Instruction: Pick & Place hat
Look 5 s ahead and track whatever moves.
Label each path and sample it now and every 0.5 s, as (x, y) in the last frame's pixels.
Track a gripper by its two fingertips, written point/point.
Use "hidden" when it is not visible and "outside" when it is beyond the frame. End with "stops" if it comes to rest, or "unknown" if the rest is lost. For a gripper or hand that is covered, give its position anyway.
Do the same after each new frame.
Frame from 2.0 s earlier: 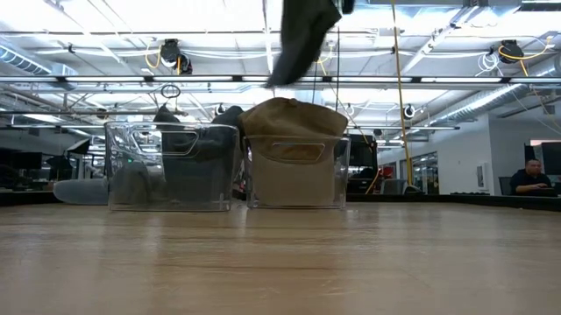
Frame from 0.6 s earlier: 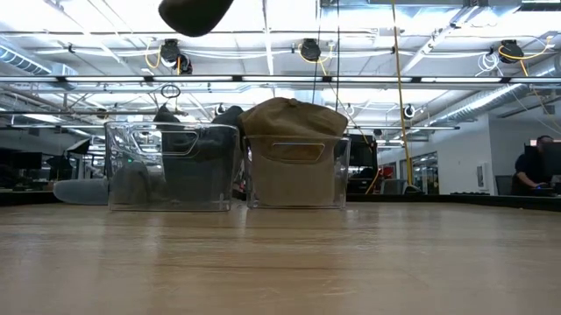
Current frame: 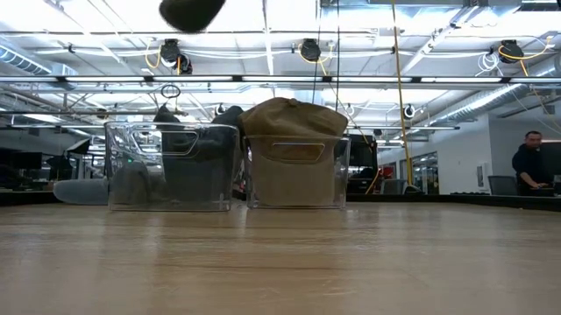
gray baseball cap: (191, 11) (174, 12) (156, 12) (155, 15) (170, 14) (215, 17) (212, 19) (196, 14) (197, 8) (231, 8) (245, 13)

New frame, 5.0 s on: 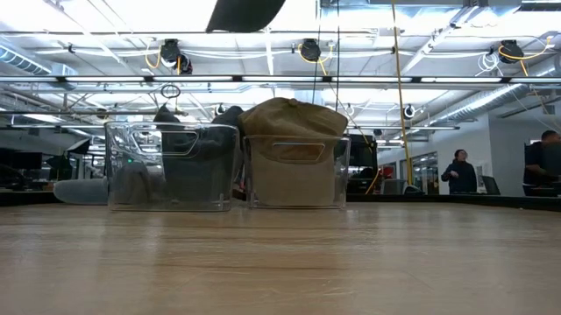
gray baseball cap: (245, 13) (268, 19) (270, 22) (266, 22) (263, 20) (263, 17) (247, 18) (231, 28) (215, 45) (197, 69) (197, 104)
robot's right gripper: outside outside outside outside outside outside outside outside outside outside (188, 38)/(188, 38)

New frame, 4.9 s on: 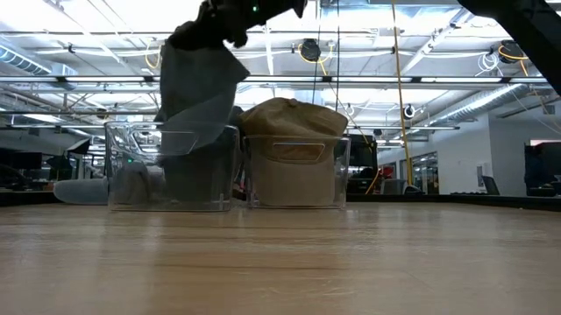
gray baseball cap: (199, 94) (191, 143) (192, 148) (187, 161) stops
robot's left gripper: outside outside outside outside outside (121, 22)/(132, 9) (86, 45)/(111, 35) (74, 80)/(105, 83) (95, 113)/(124, 118) (115, 149)/(142, 150) (113, 181)/(142, 179)
robot's right gripper: (192, 33)/(192, 33) (199, 90)/(199, 90) (210, 95)/(210, 94) (213, 65)/(215, 67) outside/(241, 7) outside/(284, 2) outside outside outside stops

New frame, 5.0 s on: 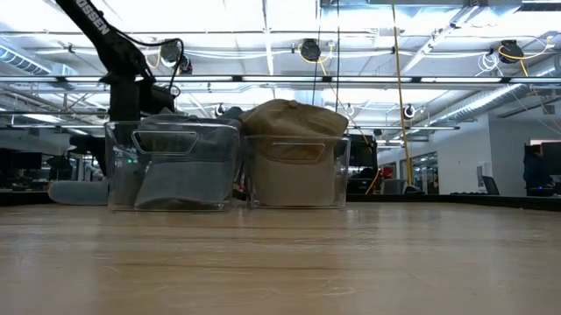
gray baseball cap: (112, 186) (116, 179) (120, 162) (134, 121) (156, 71) (177, 31) (186, 18) (204, 10) hidden hidden hidden
robot's left gripper: (113, 181)/(142, 179) (126, 181)/(128, 181) (124, 151)/(124, 151) (129, 109)/(129, 109) (143, 57)/(143, 57) (158, 18)/(158, 18) outside outside outside outside outside

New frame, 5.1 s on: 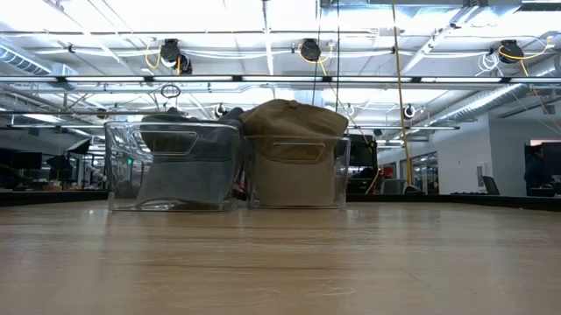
gray baseball cap: hidden (276, 1) (278, 1) (278, 3) (299, 8) (315, 14) (312, 17) (309, 21) (289, 35) (286, 29) (271, 28)

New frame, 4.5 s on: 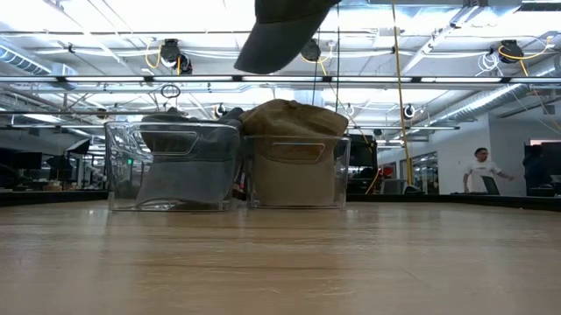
gray baseball cap: (286, 29) (271, 28) (255, 26) (248, 26) (229, 15) (209, 8) (194, 13) (186, 19) (184, 20) (185, 25) (192, 35)

